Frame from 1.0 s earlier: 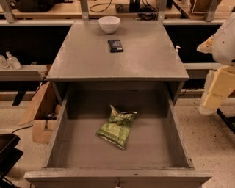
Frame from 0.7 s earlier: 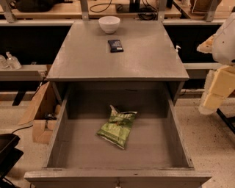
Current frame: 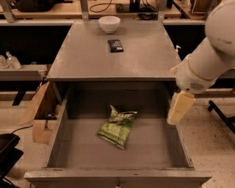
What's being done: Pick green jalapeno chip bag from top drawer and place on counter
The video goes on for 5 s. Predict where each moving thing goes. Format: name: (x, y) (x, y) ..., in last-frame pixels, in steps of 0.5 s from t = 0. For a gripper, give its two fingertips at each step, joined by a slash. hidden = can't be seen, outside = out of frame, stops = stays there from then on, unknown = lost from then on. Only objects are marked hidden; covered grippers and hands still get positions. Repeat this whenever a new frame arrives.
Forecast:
green jalapeno chip bag: (117, 127) (117, 127) (117, 127) (117, 127) (114, 128) (108, 129) (107, 128) (108, 126) (109, 123) (122, 97) (136, 72)
robot gripper: (171, 70)/(170, 122) (155, 84)/(154, 132) (146, 86)/(141, 131) (133, 101)/(126, 143) (119, 110)/(114, 144) (106, 116)/(102, 139) (101, 117)/(99, 133) (102, 116)/(101, 127) (103, 115)/(102, 121) (118, 86)/(118, 92) (131, 61)/(131, 66)

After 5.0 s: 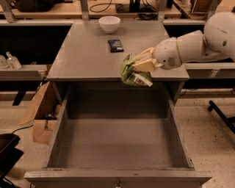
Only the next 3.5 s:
green jalapeno chip bag: (136, 72) (139, 45) (133, 35) (131, 37) (142, 45) (141, 45) (140, 47) (140, 48)
robot gripper: (131, 61)/(131, 66) (135, 33)/(136, 38) (129, 24)/(129, 30) (127, 27)/(127, 33) (137, 36)/(137, 42) (135, 37)/(135, 43) (135, 38)/(134, 44) (134, 39)/(134, 45)

